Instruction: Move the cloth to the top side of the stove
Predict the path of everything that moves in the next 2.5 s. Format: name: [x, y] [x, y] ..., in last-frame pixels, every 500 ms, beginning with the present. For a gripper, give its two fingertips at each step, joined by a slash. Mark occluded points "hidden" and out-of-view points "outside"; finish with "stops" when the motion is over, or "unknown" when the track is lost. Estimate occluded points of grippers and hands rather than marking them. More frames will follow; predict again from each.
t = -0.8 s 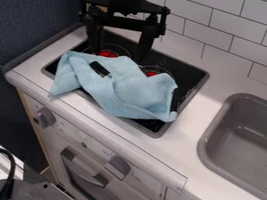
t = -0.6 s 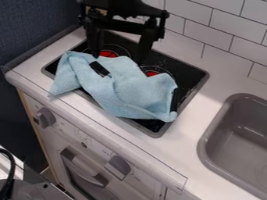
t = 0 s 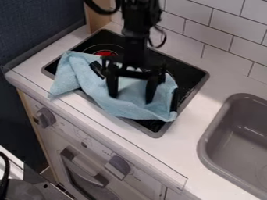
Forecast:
light blue cloth: [116, 86] [118, 84] [130, 71] [141, 59] [143, 53] [144, 56]
black robot gripper: [113, 97]/[149, 104] [115, 103]/[147, 105] [126, 86]/[158, 88] [138, 70]/[168, 71] [144, 43]/[174, 45] [150, 27]/[182, 29]

